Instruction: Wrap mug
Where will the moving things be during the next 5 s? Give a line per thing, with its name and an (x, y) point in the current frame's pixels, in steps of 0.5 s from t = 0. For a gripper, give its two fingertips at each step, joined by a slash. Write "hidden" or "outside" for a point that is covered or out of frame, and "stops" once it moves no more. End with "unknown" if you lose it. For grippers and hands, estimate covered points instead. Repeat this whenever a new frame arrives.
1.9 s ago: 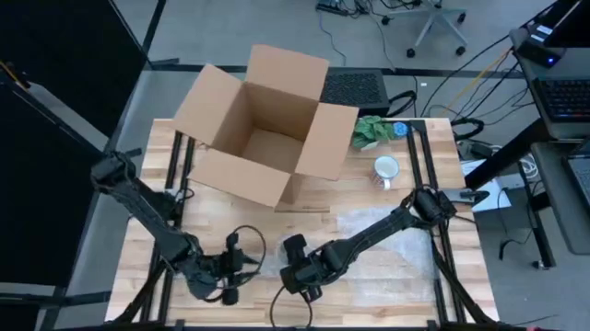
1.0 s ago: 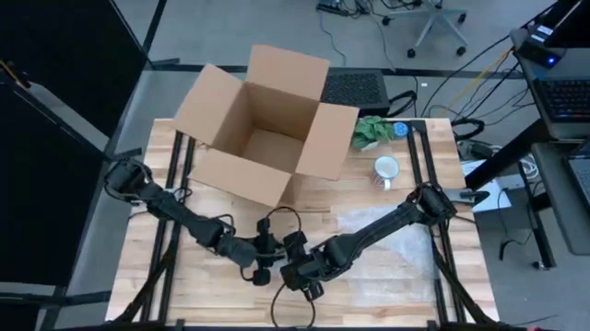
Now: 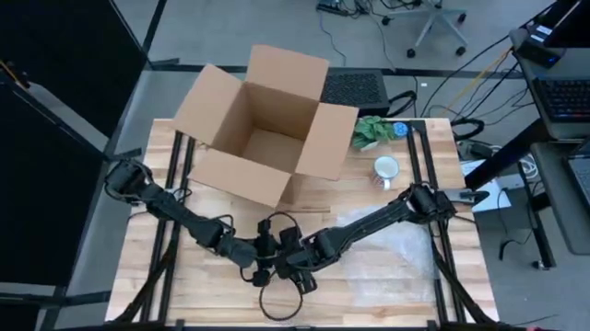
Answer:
right gripper: (277, 257)/(280, 264) (279, 254)/(281, 262) (281, 252)/(282, 259) (285, 254)/(287, 260) (288, 253)/(290, 259) (288, 252)/(290, 258) (285, 250)/(286, 256) (284, 250)/(285, 256) (283, 251)/(284, 256) (289, 248)/(290, 255) (292, 251)/(294, 257)

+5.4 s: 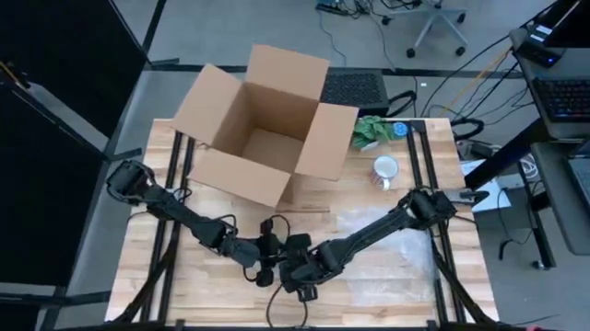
left gripper: (290, 247)/(289, 258) (285, 248)/(283, 258) (249, 253)/(251, 262) (255, 253)/(254, 262) (279, 246)/(274, 257) (287, 244)/(282, 255) (289, 245)/(282, 255) (290, 245)/(283, 255) (291, 246)/(284, 256) (284, 246)/(281, 256) (271, 243)/(270, 251)

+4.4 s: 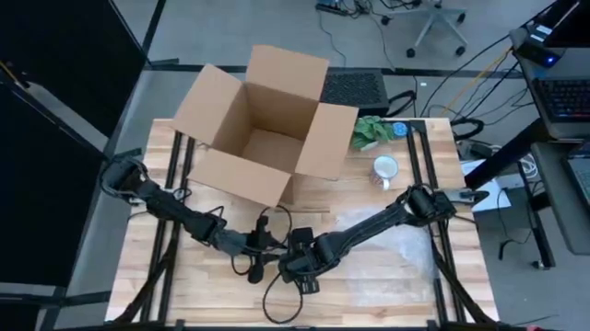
left gripper: (288, 247)/(283, 257) (274, 244)/(273, 252) (276, 244)/(275, 252) (285, 245)/(282, 254) (289, 243)/(286, 254) (294, 241)/(291, 254) (295, 243)/(292, 254) stops
right gripper: (289, 254)/(292, 259) (288, 254)/(291, 259) (288, 254)/(290, 259) (288, 254)/(291, 259) (289, 254)/(291, 259) (290, 254)/(293, 260) (290, 255)/(293, 260) (291, 251)/(294, 257) (296, 241)/(298, 247) stops

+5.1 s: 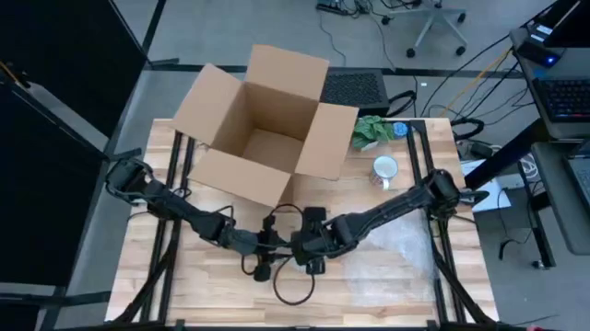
right gripper: (299, 245)/(301, 250) (299, 246)/(301, 251) (297, 240)/(299, 246) (300, 245)/(301, 250) (301, 245)/(303, 250) (300, 244)/(302, 250) (305, 241)/(307, 248) (319, 233)/(318, 247) (325, 246)/(325, 261) (321, 247)/(318, 261) (319, 252)/(319, 257)

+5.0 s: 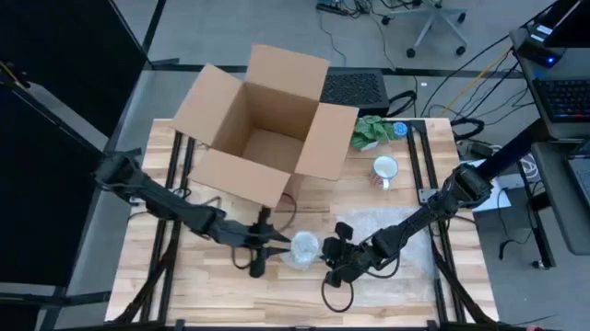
white mug: (305, 248) (303, 271) (299, 203) (270, 97) (262, 114) (256, 130) (258, 137) stops
bubble wrap sheet: (302, 251) (299, 276) (289, 207) (262, 102) (258, 118) (256, 133) (260, 141) (265, 142) stops
left gripper: (291, 242)/(290, 250) (257, 238)/(254, 247) (229, 260)/(222, 270) (229, 254)/(222, 263) (228, 253)/(222, 263) (228, 253)/(222, 263) (228, 253)/(223, 263) (229, 253)/(224, 263) (229, 254)/(223, 263) (235, 260)/(231, 269) (253, 263)/(250, 273)
right gripper: (319, 252)/(319, 257) (323, 267)/(324, 276) (321, 199)/(321, 208) (288, 106)/(284, 114) (275, 120)/(273, 127) (265, 133)/(264, 139) (265, 136)/(263, 145) (272, 131)/(271, 151) (317, 151)/(314, 170) (339, 224)/(338, 243) (340, 273)/(345, 290)

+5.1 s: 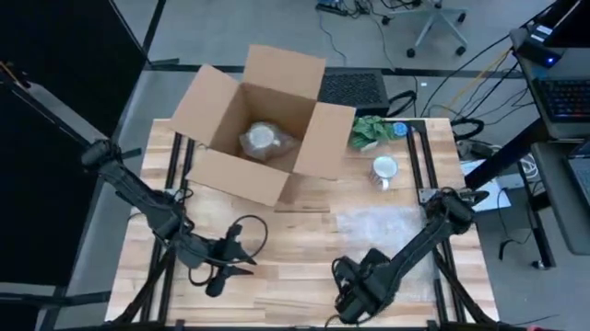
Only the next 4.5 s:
bubble wrap sheet: (388, 255) (386, 256) (385, 257) (362, 267) (326, 267) (321, 245) (324, 236) stops
left gripper: (257, 264)/(254, 273) (260, 264)/(257, 273) (260, 264)/(257, 273) (260, 265)/(257, 273) (260, 265)/(258, 273) (268, 262)/(267, 271) (287, 256)/(288, 264) (281, 249)/(279, 264) (279, 248)/(277, 259) (279, 243)/(277, 247)
right gripper: (339, 280)/(346, 298) (339, 284)/(348, 300) (339, 291)/(343, 296) (329, 291)/(332, 294) (327, 265)/(329, 268) (343, 230)/(344, 234) (344, 241)/(346, 244) stops

